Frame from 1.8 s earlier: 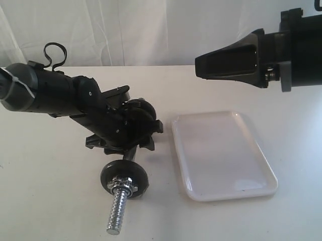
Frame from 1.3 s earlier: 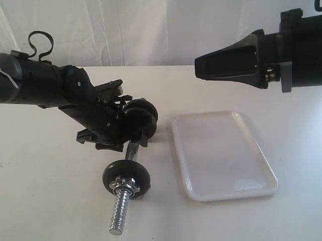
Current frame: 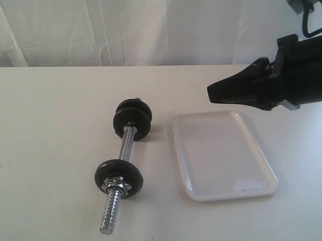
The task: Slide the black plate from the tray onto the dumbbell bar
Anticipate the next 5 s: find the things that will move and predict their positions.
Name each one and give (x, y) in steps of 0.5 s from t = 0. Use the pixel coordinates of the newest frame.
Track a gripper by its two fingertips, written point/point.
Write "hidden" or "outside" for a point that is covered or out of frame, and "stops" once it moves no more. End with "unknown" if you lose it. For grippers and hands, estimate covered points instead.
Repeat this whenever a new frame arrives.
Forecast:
chrome dumbbell with black plates: (123, 157) (116, 156) stops

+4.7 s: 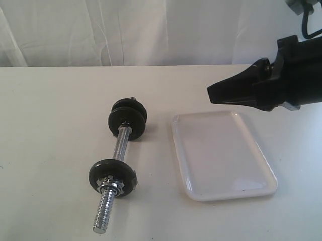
robot's right gripper: (207, 95)/(207, 95) (207, 95)/(207, 95) (232, 53)/(232, 53) (321, 19)/(321, 19) (255, 183)/(255, 183) (314, 103)/(314, 103) outside outside outside outside outside

